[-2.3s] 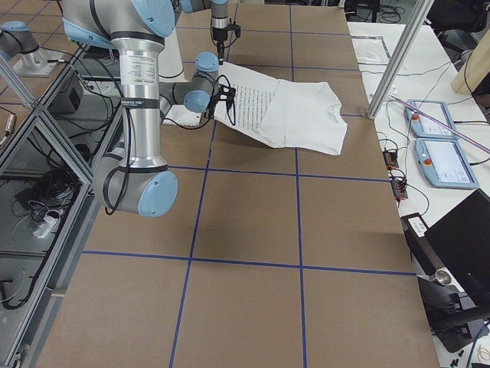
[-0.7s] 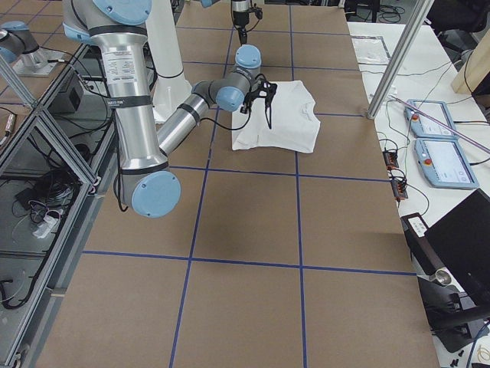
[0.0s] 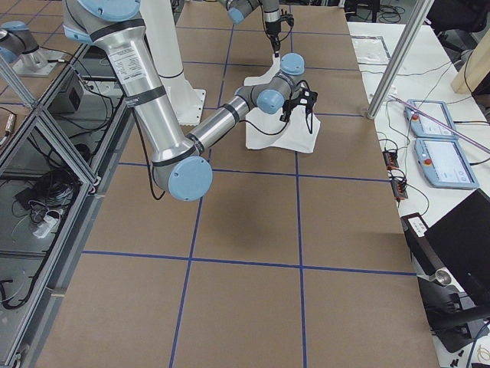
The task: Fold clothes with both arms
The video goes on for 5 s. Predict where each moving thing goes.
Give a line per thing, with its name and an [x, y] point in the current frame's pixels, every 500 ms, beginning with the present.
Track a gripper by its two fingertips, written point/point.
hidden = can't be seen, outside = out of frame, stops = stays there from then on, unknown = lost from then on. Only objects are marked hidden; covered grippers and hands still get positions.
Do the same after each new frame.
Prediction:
robot's left gripper: [276, 57]/[276, 57] [286, 65]/[286, 65] [296, 72]/[297, 73] [300, 76]/[300, 76] [302, 76]/[302, 76] [302, 76]/[303, 76] [301, 69]/[306, 75] [302, 66]/[308, 72] stops
robot's right gripper: [286, 121]/[286, 121] [295, 119]/[295, 119] [303, 122]/[302, 123] [307, 127]/[307, 127] [310, 129]/[310, 130] [311, 128]/[310, 130] [313, 121]/[309, 136] [288, 125]/[282, 141] [267, 130]/[261, 144] [262, 134]/[256, 147] [260, 142]/[259, 144]

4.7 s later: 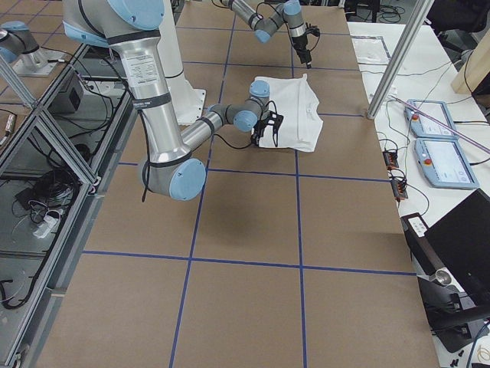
white t-shirt: [287, 114] [280, 120] [273, 125] [259, 130] [244, 134] [229, 138] stops
robot's left gripper: [303, 64]/[308, 69] [303, 64]/[309, 69] [304, 63]/[309, 68] [305, 62]/[310, 67] [304, 61]/[310, 66] [304, 61]/[310, 66] [303, 61]/[309, 65] [283, 66]/[287, 69] [247, 81]/[252, 86] [229, 90]/[234, 97] [228, 93]/[233, 101]
robot's right gripper: [261, 136]/[256, 146] [259, 142]/[258, 142] [243, 143]/[243, 143] [205, 137]/[205, 137] [174, 136]/[174, 136] [164, 139]/[163, 140] [179, 133]/[166, 135] [212, 117]/[198, 123] [240, 112]/[228, 122] [253, 109]/[243, 121] [257, 108]/[247, 120]

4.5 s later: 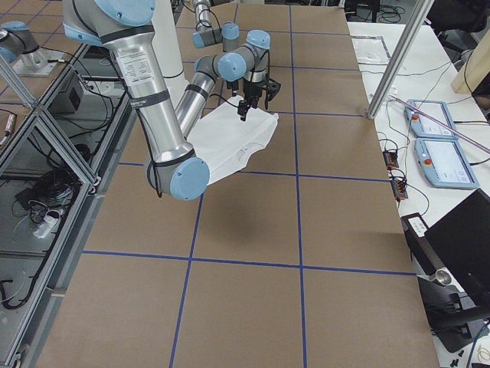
white t-shirt: [225, 139] [225, 139] [225, 139] [225, 139] [225, 139] [237, 134] [250, 128] [263, 122] [275, 118] [284, 114] [284, 115]
robot's left gripper: [228, 91]/[233, 98] [228, 93]/[233, 101] [232, 94]/[236, 101] [234, 98]/[237, 102] [236, 101]/[236, 101] [246, 97]/[246, 97] [269, 88]/[270, 88] [291, 85]/[292, 85] [312, 87]/[312, 87] [323, 88]/[323, 89] [326, 80]/[331, 84]
robot's right gripper: [254, 109]/[244, 120] [257, 108]/[247, 120] [257, 108]/[247, 120] [257, 109]/[247, 121] [257, 109]/[247, 121] [259, 109]/[249, 121] [271, 108]/[261, 121] [280, 103]/[270, 118] stops

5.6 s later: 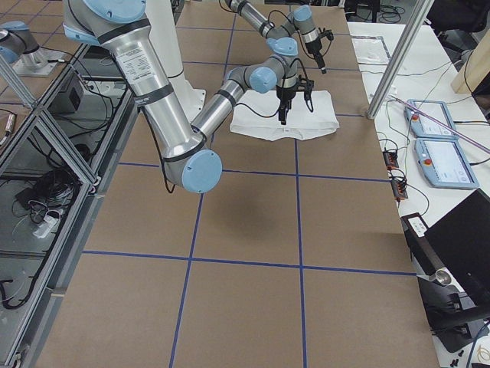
robot's left gripper: [321, 69]/[324, 74] [307, 58]/[308, 62] [302, 55]/[304, 59] [295, 53]/[296, 57] [294, 53]/[295, 57] [294, 54]/[294, 58] [294, 55]/[295, 58] [294, 55]/[295, 58] [293, 56]/[294, 59] stops
robot's right gripper: [288, 110]/[283, 124] [293, 110]/[290, 122] [289, 107]/[287, 117] [280, 115]/[279, 124] [279, 120]/[279, 128] [278, 122]/[278, 131] [279, 125]/[280, 133] [279, 131]/[280, 140] [277, 132]/[279, 142] [271, 122]/[272, 132] [264, 119]/[264, 128]

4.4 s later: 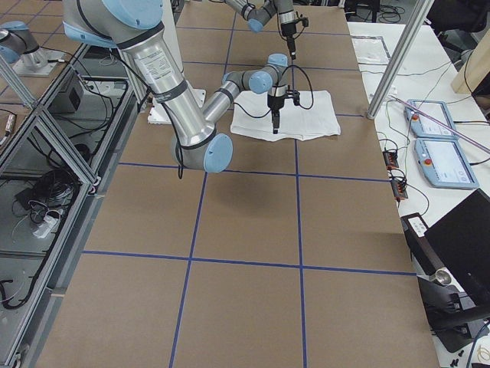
robot's left gripper: [292, 57]/[293, 60] [291, 58]/[293, 61] [291, 58]/[292, 62] [291, 59]/[292, 62] [291, 59]/[293, 63] [291, 60]/[292, 64] [290, 60]/[292, 64] [291, 61]/[292, 64] [291, 60]/[292, 64] [289, 61]/[291, 64] [261, 75]/[266, 78]
robot's right gripper: [273, 123]/[274, 133] [265, 119]/[265, 128] [265, 121]/[266, 130] [265, 124]/[266, 133] [262, 123]/[263, 131] [262, 123]/[263, 131] [262, 125]/[263, 134] [260, 130]/[261, 139] [254, 135]/[255, 145] [253, 126]/[254, 137] [255, 111]/[255, 124]

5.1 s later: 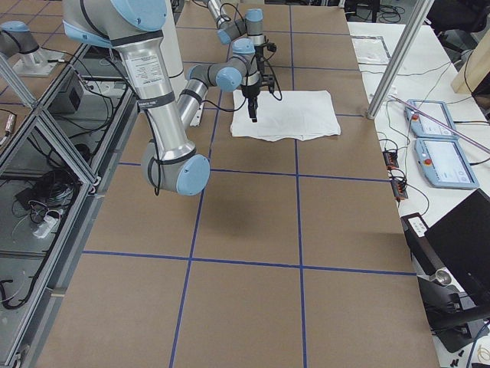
robot's left gripper: [255, 79]/[261, 82] [238, 86]/[245, 91] [236, 89]/[242, 93] [235, 91]/[241, 95] [235, 93]/[240, 97] [236, 94]/[241, 97] [237, 94]/[241, 97] [238, 95]/[239, 95] stops
robot's right gripper: [256, 109]/[255, 122] [256, 103]/[255, 117] [257, 103]/[256, 117] [258, 103]/[256, 117] [258, 103]/[257, 117] [258, 103]/[257, 117] [258, 103]/[257, 117] [258, 102]/[257, 117] [251, 102]/[247, 116] [247, 106]/[237, 118] [247, 113]/[237, 123]

